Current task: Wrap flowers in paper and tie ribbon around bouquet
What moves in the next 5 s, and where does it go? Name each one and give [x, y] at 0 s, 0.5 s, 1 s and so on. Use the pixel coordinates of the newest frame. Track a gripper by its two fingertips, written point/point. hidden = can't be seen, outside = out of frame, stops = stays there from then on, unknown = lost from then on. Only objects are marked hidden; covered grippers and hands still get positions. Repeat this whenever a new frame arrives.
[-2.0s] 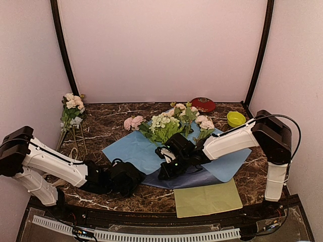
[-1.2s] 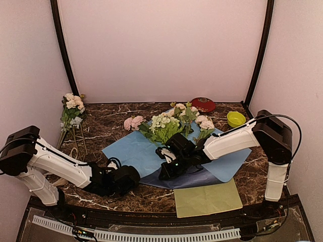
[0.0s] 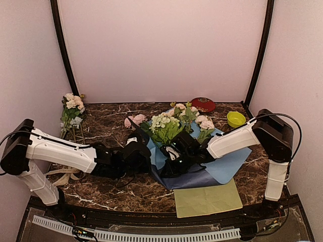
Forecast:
robot's left gripper: [147, 161]/[147, 161] [162, 156]/[162, 156] [172, 158]/[172, 158] [176, 159]/[176, 159] [176, 159]/[176, 159] [176, 160]/[176, 160] [174, 159]/[179, 162] [145, 117]/[156, 123] [143, 109]/[150, 121] [154, 112]/[155, 124] [151, 108]/[150, 120]
robot's right gripper: [161, 176]/[161, 176] [167, 167]/[167, 167] [188, 177]/[189, 177] [188, 169]/[189, 169] [179, 147]/[183, 148] [172, 153]/[178, 154] [175, 152]/[175, 152] [178, 152]/[178, 152] [178, 154]/[178, 154] stops

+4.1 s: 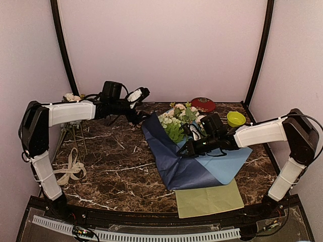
robot's left gripper: [144, 105]/[150, 117] [154, 111]/[154, 123] [151, 111]/[149, 123] [143, 115]/[141, 126] [149, 119]/[147, 132] [152, 125]/[152, 126] [157, 124]/[157, 124] [157, 125]/[157, 125] [158, 125]/[158, 125] [160, 124]/[160, 124] [148, 111]/[149, 120]
robot's right gripper: [178, 154]/[178, 154] [179, 155]/[179, 155] [179, 154]/[179, 154] [180, 154]/[180, 154] [179, 154]/[180, 154] [179, 154]/[180, 154] [176, 156]/[182, 156] [170, 161]/[181, 161] [171, 166]/[178, 166] [179, 173]/[179, 173] [181, 173]/[181, 173]

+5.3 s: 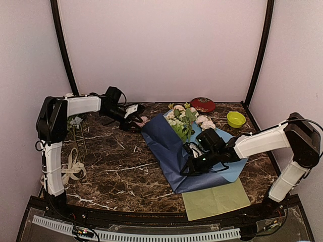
robot's left gripper: [142, 122]/[142, 130] [147, 124]/[147, 132] [148, 127]/[148, 127] [151, 131]/[151, 131] [142, 115]/[146, 123] [137, 104]/[144, 113] [160, 149]/[161, 155] [161, 155]/[162, 160] [134, 136]/[137, 140] [169, 159]/[170, 165] [171, 171]/[170, 177]
robot's right gripper: [181, 174]/[181, 174] [181, 174]/[182, 174] [183, 174]/[183, 174] [183, 174]/[183, 174] [184, 176]/[184, 176] [185, 178]/[185, 178] [185, 178]/[185, 178] [185, 178]/[185, 178] [185, 178]/[185, 178] [185, 178]/[185, 178] [186, 175]/[189, 175]

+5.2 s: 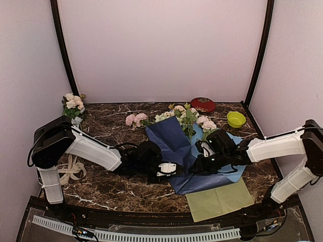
robot's left gripper: [171, 171]/[170, 178] [172, 170]/[172, 177] [185, 157]/[187, 165] stops
robot's right gripper: [189, 171]/[191, 172] [193, 177]/[193, 177] [192, 177]/[193, 177] [205, 167]/[214, 171] [219, 181]/[229, 191] [220, 183]/[230, 193] [214, 170]/[228, 184] [221, 184]/[234, 192] [226, 187]/[231, 190] [229, 183]/[229, 183] [226, 172]/[227, 172]

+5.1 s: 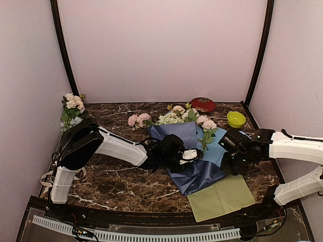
blue wrapping paper: [196, 153] [190, 151] [193, 151] [198, 152] [199, 153] [198, 153] [196, 152] [188, 148] [184, 146] [182, 146] [182, 146]
robot's left gripper: [188, 157]/[189, 166] [189, 157]/[191, 165] [189, 157]/[191, 165] [189, 157]/[191, 165] [189, 156]/[191, 165] [189, 156]/[191, 165] [189, 156]/[191, 165] [188, 155]/[190, 164] [182, 154]/[186, 163] [172, 139]/[177, 147] [159, 140]/[165, 145]
robot's right gripper: [226, 170]/[226, 170] [208, 164]/[208, 164] [210, 172]/[229, 178] [201, 167]/[219, 175] [211, 178]/[225, 184] [221, 176]/[222, 177] [218, 174]/[219, 174] [203, 172]/[203, 172] [191, 176]/[191, 176] [189, 183]/[189, 182] [188, 182]/[188, 181]

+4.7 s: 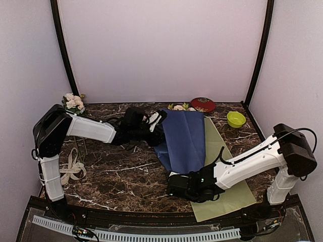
blue wrapping paper: [181, 146] [182, 146] [180, 146] [177, 147] [175, 148] [175, 148] [175, 148] [172, 149] [171, 150] stops
robot's left gripper: [162, 132]/[168, 138] [160, 141]/[166, 147] [157, 140]/[163, 144] [159, 139]/[164, 142] [141, 118]/[148, 120] [144, 137]/[153, 138] [156, 144]/[159, 144] [152, 150]/[152, 150] stops
robot's right gripper: [188, 183]/[188, 183] [187, 181]/[187, 181] [183, 180]/[183, 179] [178, 185]/[178, 184] [178, 188]/[178, 188] [178, 188]/[178, 187] [178, 187]/[178, 187] [177, 189]/[177, 182] [178, 193]/[180, 177] [173, 175]/[179, 163] [171, 183]/[171, 183]

